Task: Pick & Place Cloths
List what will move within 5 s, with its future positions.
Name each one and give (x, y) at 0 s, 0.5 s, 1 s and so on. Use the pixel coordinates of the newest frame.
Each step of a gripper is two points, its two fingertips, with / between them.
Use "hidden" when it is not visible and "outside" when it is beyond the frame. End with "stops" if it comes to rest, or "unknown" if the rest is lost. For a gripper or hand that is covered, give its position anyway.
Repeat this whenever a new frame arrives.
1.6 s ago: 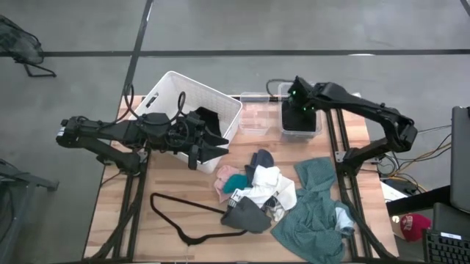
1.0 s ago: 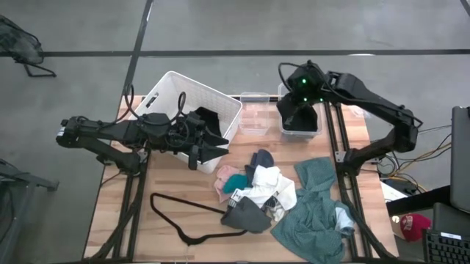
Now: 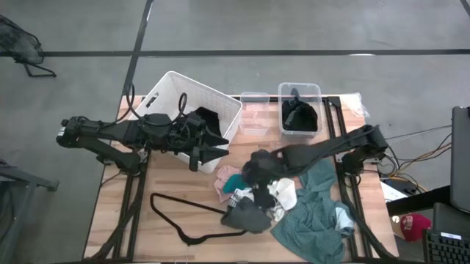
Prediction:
dark gray underwear: (246, 214) (246, 208) (245, 201) (245, 195) (267, 161) (290, 126) (312, 92) (306, 93) (294, 107) (292, 114) (292, 115)
robot's right gripper: (249, 193)/(249, 181) (238, 220)/(234, 207) (238, 211)/(237, 209) (247, 180)/(247, 180) (264, 126)/(264, 126) (305, 71)/(305, 71) (335, 39)/(335, 39) (327, 37)/(327, 37) (316, 85)/(316, 85) (302, 104)/(302, 104) (299, 118)/(299, 118)

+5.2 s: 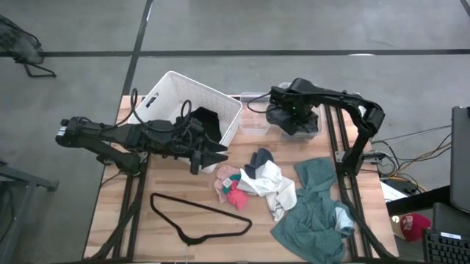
robot's left gripper: (226, 149)/(227, 157) (226, 149)/(227, 157) (226, 149)/(227, 157) (226, 148)/(227, 156) (226, 148)/(227, 156) (226, 147)/(227, 156) (226, 147)/(228, 156) (235, 154)/(237, 163) (232, 146)/(233, 156) (228, 142)/(229, 151) (228, 142)/(229, 151)
robot's right gripper: (303, 123)/(303, 123) (305, 118)/(305, 118) (290, 107)/(297, 103) (279, 116)/(286, 110) (284, 114)/(284, 114) (308, 107)/(308, 107) (306, 110)/(310, 107) (294, 111)/(304, 105) (276, 164)/(279, 151) (262, 186)/(264, 174) (264, 185)/(264, 184)

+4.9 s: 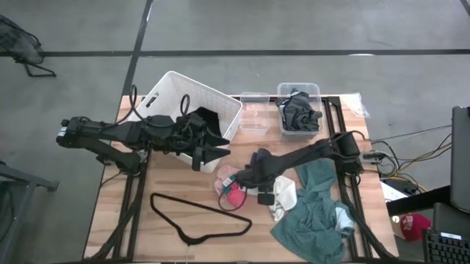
white underwear: (260, 181) (272, 151) (285, 120) (296, 98) (300, 105) stops
green shirt: (314, 216) (314, 216) (314, 216) (314, 216) (314, 216) (314, 216) (314, 216) (314, 216) (314, 216) (310, 215) (293, 209)
robot's right gripper: (265, 187)/(265, 183) (265, 167)/(265, 167) (280, 122)/(280, 122) (300, 87)/(300, 87) (297, 99)/(297, 99) (292, 104)/(295, 102) (294, 115)/(301, 108) (302, 175)/(306, 162) (310, 213)/(312, 197) (319, 217)/(322, 205) (314, 218)/(316, 213)

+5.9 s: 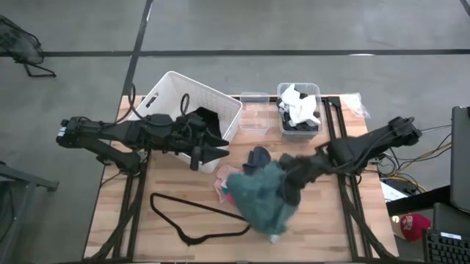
green shirt: (263, 199) (238, 153) (217, 117) (213, 121) (208, 126) (205, 130) stops
navy socks: (257, 168) (257, 168) (257, 168) (257, 168) (257, 168) (257, 168) (257, 168) (257, 168) (255, 166) (250, 161) (244, 156)
robot's left gripper: (227, 144)/(228, 153) (212, 138)/(204, 148) (204, 135)/(195, 146) (203, 136)/(193, 147) (203, 136)/(193, 148) (204, 136)/(195, 148) (206, 137)/(197, 149) (206, 136)/(198, 147) (207, 132)/(200, 144) (212, 136)/(206, 147) (216, 138)/(210, 149)
robot's right gripper: (277, 193)/(278, 192) (252, 149)/(253, 148) (218, 92)/(219, 91) (205, 98)/(209, 94) (215, 116)/(221, 106) (241, 153)/(245, 141) (253, 173)/(257, 159) (255, 182)/(258, 171) (256, 185)/(259, 177) (253, 181)/(253, 181) (244, 165)/(244, 165)

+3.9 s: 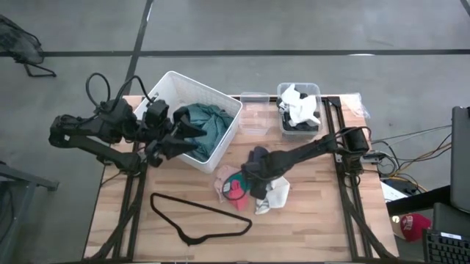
navy socks: (256, 167) (251, 162) (245, 157) (244, 142) (247, 121) (247, 106) (250, 103) (253, 104) (255, 108) (253, 114) (253, 116)
robot's left gripper: (206, 133)/(199, 145) (210, 134)/(204, 146) (216, 138)/(210, 149) (216, 134)/(212, 146) (217, 135)/(212, 147) (218, 136)/(214, 148) (218, 136)/(214, 148) (218, 136)/(214, 148) (213, 132)/(208, 144) stops
robot's right gripper: (255, 184)/(258, 176) (253, 183)/(253, 182) (246, 171)/(246, 170) (235, 142)/(235, 141) (239, 109)/(239, 108) (243, 103)/(243, 103) (243, 101)/(243, 101) (250, 79)/(250, 79) (252, 94)/(252, 94) (249, 107)/(256, 105) (248, 144)/(253, 135)

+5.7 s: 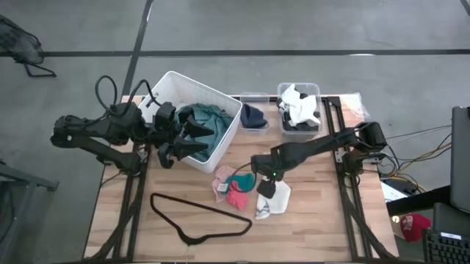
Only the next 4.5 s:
white socks: (272, 195) (273, 196) (264, 189) (257, 145) (257, 91) (256, 100) (255, 115) stops
robot's right gripper: (264, 188)/(269, 180) (266, 188)/(272, 182) (257, 176)/(257, 176) (252, 145)/(252, 145) (257, 80)/(257, 80) (257, 84)/(257, 84) (258, 109)/(259, 109) (242, 113)/(249, 109) (246, 165)/(249, 155) (238, 190)/(239, 181)

